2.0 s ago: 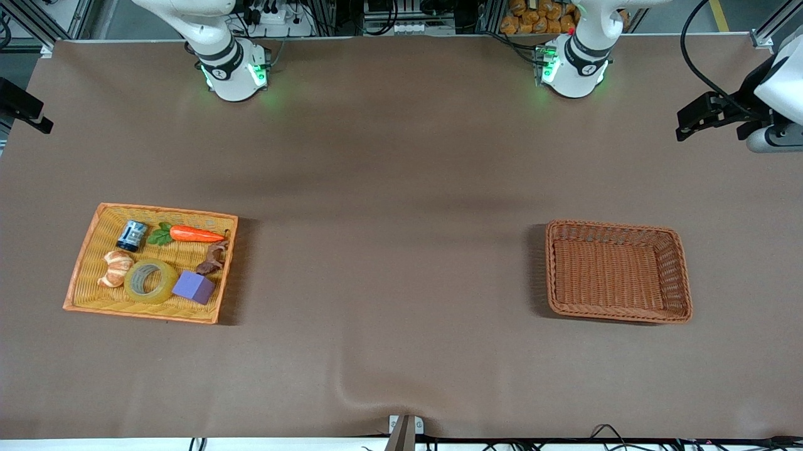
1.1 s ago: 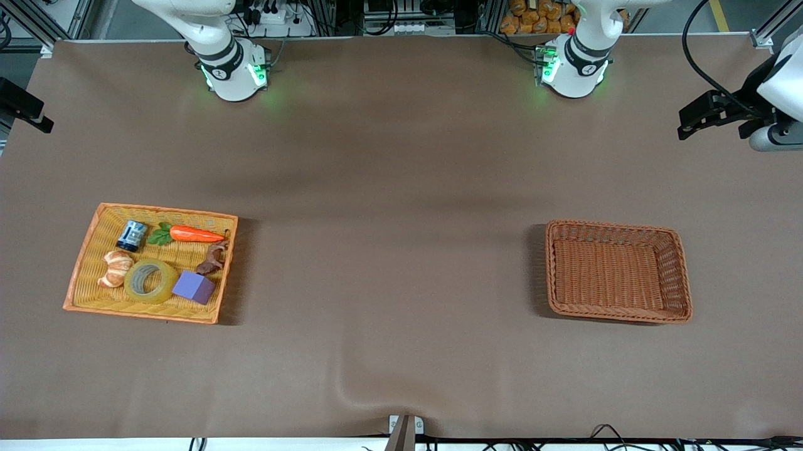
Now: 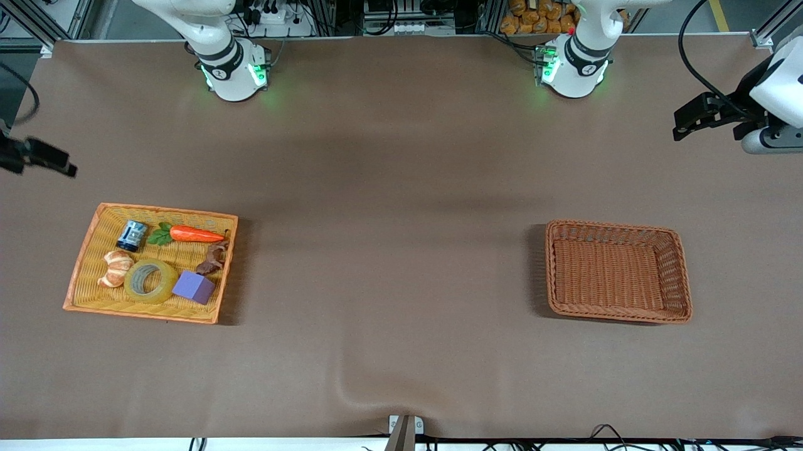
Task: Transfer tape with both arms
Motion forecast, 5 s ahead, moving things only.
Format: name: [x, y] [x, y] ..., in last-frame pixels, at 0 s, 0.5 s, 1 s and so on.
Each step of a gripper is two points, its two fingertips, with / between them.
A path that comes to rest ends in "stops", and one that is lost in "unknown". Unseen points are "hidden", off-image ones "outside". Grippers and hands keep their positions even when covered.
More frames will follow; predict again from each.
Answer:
yellow tape roll: [151, 282] [151, 282] [151, 282] [151, 282] [151, 282] [150, 282] [150, 283] [134, 278] [114, 257] [215, 249] [333, 234]
robot's left gripper: [677, 136]/[732, 135] [667, 141]/[721, 140] [661, 145]/[714, 145] [660, 146]/[713, 146] [659, 146]/[711, 146] [658, 146]/[711, 147] [656, 147]/[709, 148] [655, 148]/[707, 148] stops
robot's right gripper: [24, 168]/[73, 171] [67, 252]/[106, 258] [98, 280]/[130, 285] [109, 279]/[142, 276] [107, 287]/[141, 280] [108, 287]/[142, 280] [123, 288]/[139, 285] [112, 287]/[120, 285] [70, 260]/[80, 258] [197, 252]/[207, 252] [329, 237]/[337, 239]

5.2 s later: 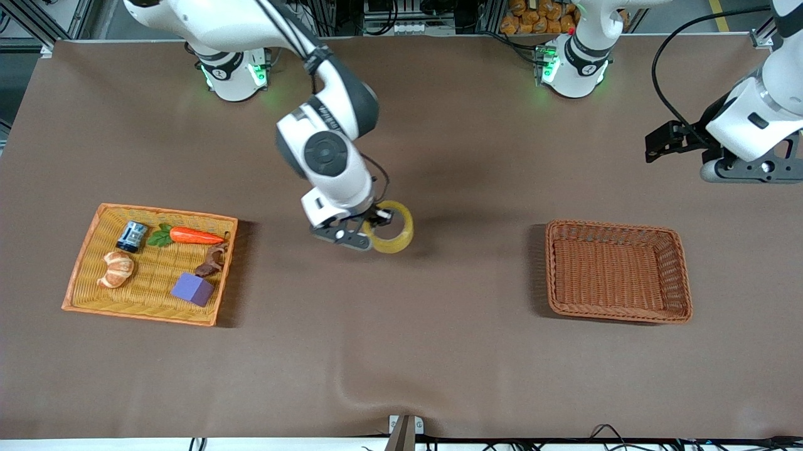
yellow tape roll: [388, 227] [410, 221] [426, 218] [424, 222] [424, 222] [424, 222] [424, 221] [434, 222] [522, 235] [603, 248] [609, 261]
robot's left gripper: [650, 158]/[701, 159] [621, 176]/[671, 179] [591, 194]/[638, 198] [546, 207]/[589, 211] [471, 208]/[509, 208] [430, 213]/[463, 208] [427, 213]/[451, 208] [436, 218]/[443, 216] [506, 237]/[515, 235] [620, 246]/[629, 246] [624, 263]/[632, 265]
robot's right gripper: [365, 220]/[373, 223] [406, 199]/[413, 202] [407, 207]/[414, 211] [398, 206]/[425, 220] [324, 235]/[358, 248] [217, 243]/[255, 254] [138, 225]/[178, 230] [64, 182]/[111, 178] [36, 167]/[86, 164] [27, 164]/[79, 161] [25, 164]/[78, 161]

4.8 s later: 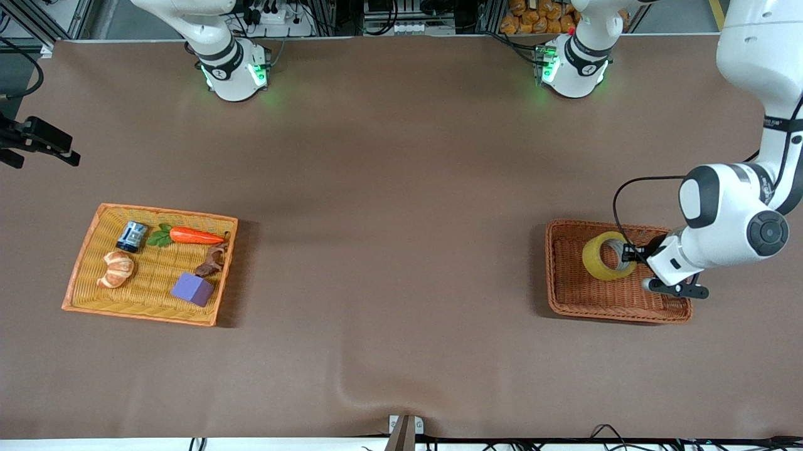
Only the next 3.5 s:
robot's left gripper: [625, 258]/[633, 259] [628, 275]/[645, 279] [642, 258]/[685, 265] [675, 186]/[729, 193] [660, 155]/[715, 159] [666, 152]/[720, 154] [671, 149]/[726, 151] [672, 149]/[727, 150]
robot's right gripper: [24, 164]/[77, 161] [31, 155]/[82, 153] [25, 148]/[77, 146] [27, 152]/[79, 152] [29, 152]/[80, 152] stops

